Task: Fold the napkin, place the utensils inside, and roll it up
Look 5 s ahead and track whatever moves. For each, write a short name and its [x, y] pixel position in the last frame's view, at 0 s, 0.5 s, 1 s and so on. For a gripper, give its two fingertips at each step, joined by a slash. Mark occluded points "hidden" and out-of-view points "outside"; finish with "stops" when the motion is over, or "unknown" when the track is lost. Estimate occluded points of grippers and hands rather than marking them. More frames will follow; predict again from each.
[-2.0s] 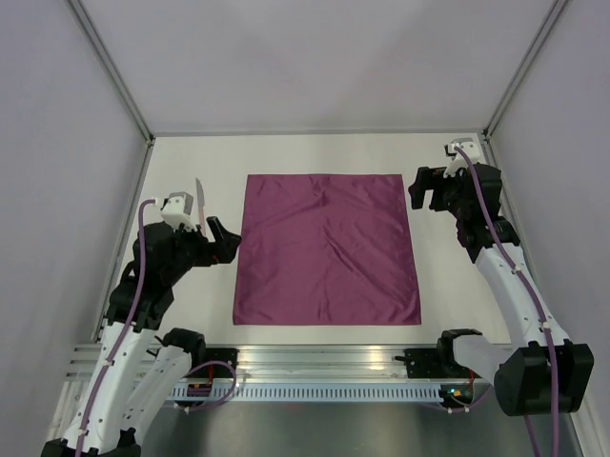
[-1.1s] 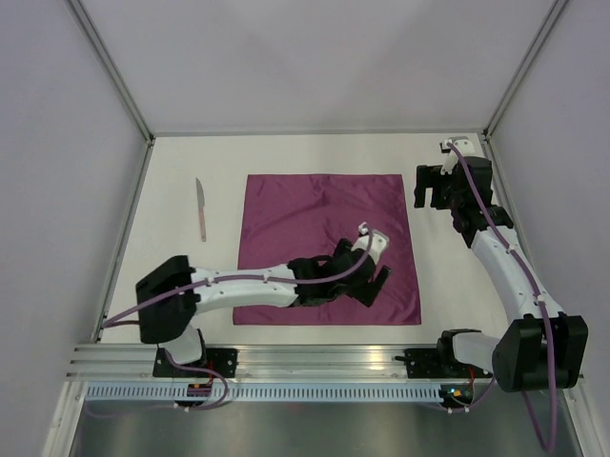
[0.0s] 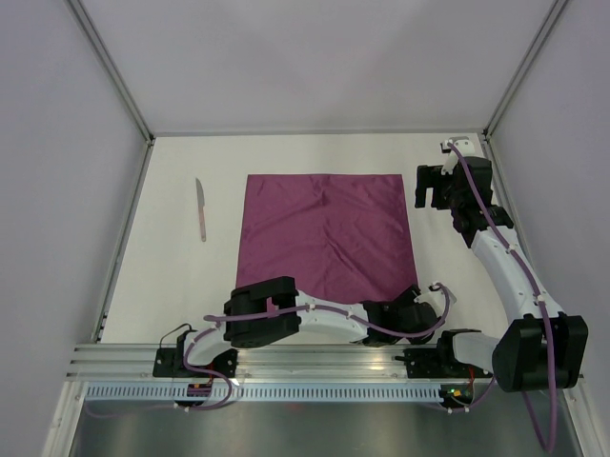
purple cloth napkin: [326, 247] [328, 248] [327, 248] [312, 240] [302, 232] [298, 227] [297, 226] stops
robot's left gripper: [409, 306]/[423, 324] [416, 313]/[416, 313] [409, 288]/[409, 288] [332, 219]/[332, 219] [299, 194]/[299, 194] [281, 181]/[281, 181] [272, 180]/[272, 180] [266, 176]/[266, 176] [263, 176]/[263, 176] [251, 181]/[262, 173] [210, 187]/[224, 177]

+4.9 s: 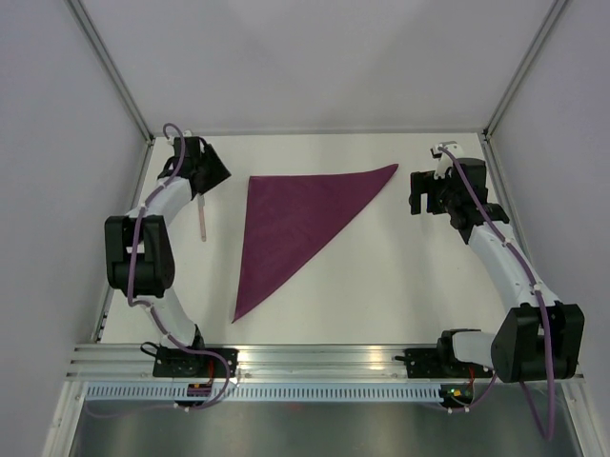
table knife: [201, 209] [201, 209] [198, 209] [211, 202] [287, 196] [310, 219] [319, 230] [321, 234] stops
robot's left gripper: [214, 184]/[228, 175] [196, 217]/[211, 209] [197, 218]/[201, 216] [212, 212]/[212, 212] [288, 208]/[288, 208] [308, 239]/[308, 239] [314, 237]/[314, 237] [316, 239]/[316, 239] [318, 240]/[318, 240] stops

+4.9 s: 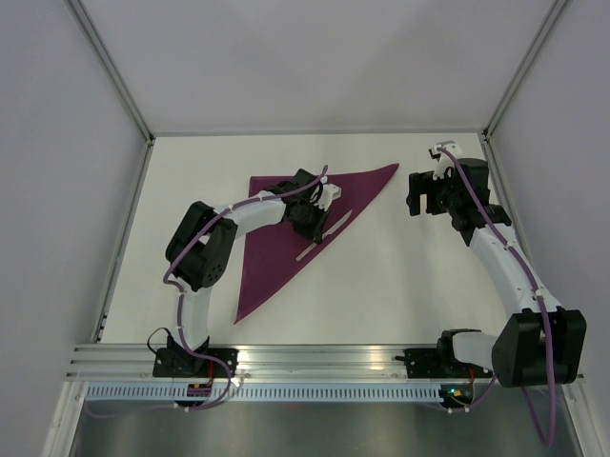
purple cloth napkin: [296, 224] [296, 224] [296, 224] [296, 224] [296, 224] [296, 224] [296, 224] [297, 223] [300, 219] [305, 213] [309, 210]
robot's left gripper: [319, 241]/[320, 242] [315, 230]/[322, 234] [226, 150]/[243, 151] [183, 170]/[202, 169] [177, 178]/[196, 176] [176, 180]/[194, 179] [177, 181]/[195, 179] [181, 180]/[199, 179] [199, 175]/[216, 174] [230, 173]/[244, 173] [254, 184]/[267, 184]
robot's right gripper: [408, 199]/[439, 193] [408, 199]/[438, 193] [317, 244]/[335, 220] [266, 317]/[269, 288] [250, 330]/[250, 303] [239, 324]/[239, 305] [237, 316]/[237, 311] [239, 300]/[239, 298] [266, 248]/[267, 247] [315, 214]/[315, 214] [331, 211]/[331, 210]

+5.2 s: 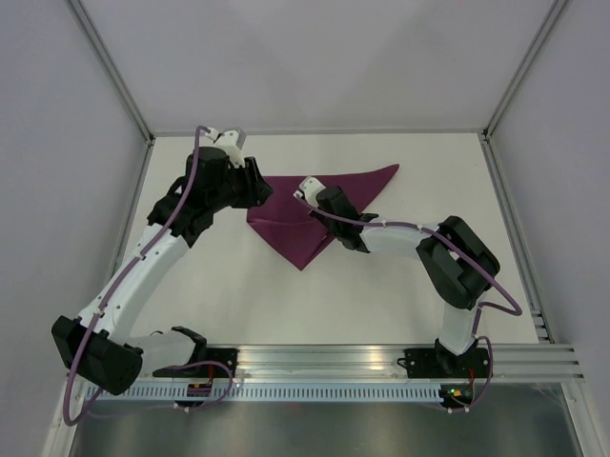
purple cloth napkin: [310, 209] [311, 209] [311, 209] [311, 209] [311, 209] [310, 209] [310, 208] [306, 211] [302, 215] [299, 219] [297, 222]
robot's left gripper: [260, 190]/[272, 189] [271, 195]/[282, 195] [275, 201]/[286, 201] [280, 200]/[291, 200] [280, 203]/[291, 203] [280, 208]/[290, 208] [281, 208]/[291, 208] [273, 205]/[283, 204] [266, 201]/[276, 200] stops
robot's right gripper: [333, 209]/[333, 209] [339, 207]/[339, 207] [337, 208]/[352, 196] [389, 170]/[405, 169] [386, 175]/[399, 181] [387, 174]/[390, 175] [384, 159]/[385, 159] [327, 194]/[328, 193] [311, 224]/[312, 223] [305, 240]/[306, 239] [301, 250]/[301, 248]

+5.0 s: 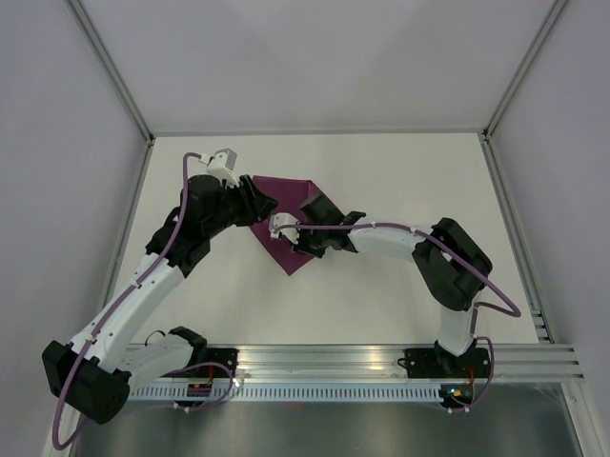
purple cloth napkin: [296, 222] [296, 222] [295, 223] [295, 223] [298, 222] [306, 220] [315, 219] stops
robot's left gripper: [265, 203]/[276, 202] [265, 200]/[277, 198] [245, 202]/[252, 198] [246, 239]/[246, 239] [252, 231]/[252, 231] [262, 216]/[262, 216] [285, 209]/[285, 209] [269, 203]/[280, 199] [284, 186]/[302, 199] [274, 192]/[294, 204] [249, 181]/[276, 188]
robot's right gripper: [301, 251]/[301, 249] [298, 273]/[299, 258] [313, 225]/[318, 210] [334, 205]/[341, 198] [345, 211]/[353, 204] [354, 227]/[361, 220] [359, 231]/[366, 225] [373, 218]/[381, 212] [381, 208]/[389, 201] [357, 226]/[363, 216] [331, 253]/[334, 234]

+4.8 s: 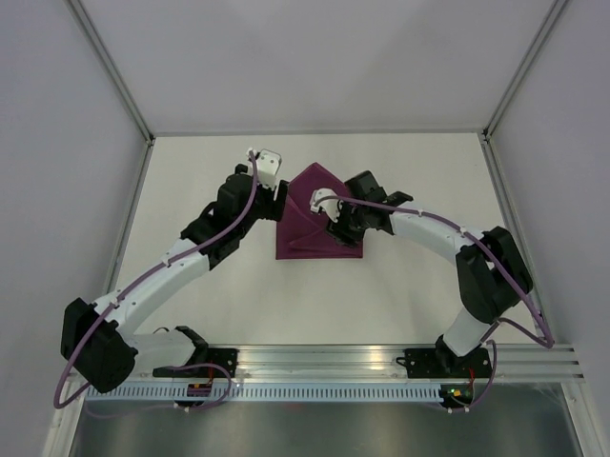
purple cloth napkin: [319, 217] [319, 217] [319, 217] [319, 218] [318, 218] [328, 220] [341, 229] [349, 236] stops
robot's left gripper: [258, 185]/[283, 195] [237, 172]/[264, 176] [238, 173]/[265, 177] [246, 174]/[271, 180] [251, 176]/[275, 182] [262, 183]/[280, 189] [291, 217]/[304, 226] [322, 250]/[334, 266] [338, 259]/[348, 280] [344, 259]/[353, 281] [344, 259]/[353, 282]
robot's right gripper: [337, 243]/[341, 227] [325, 265]/[327, 245] [323, 257]/[324, 238] [321, 256]/[321, 243] [322, 254]/[322, 250] [335, 252]/[335, 249] [344, 262]/[344, 260] [350, 272]/[350, 271] stops

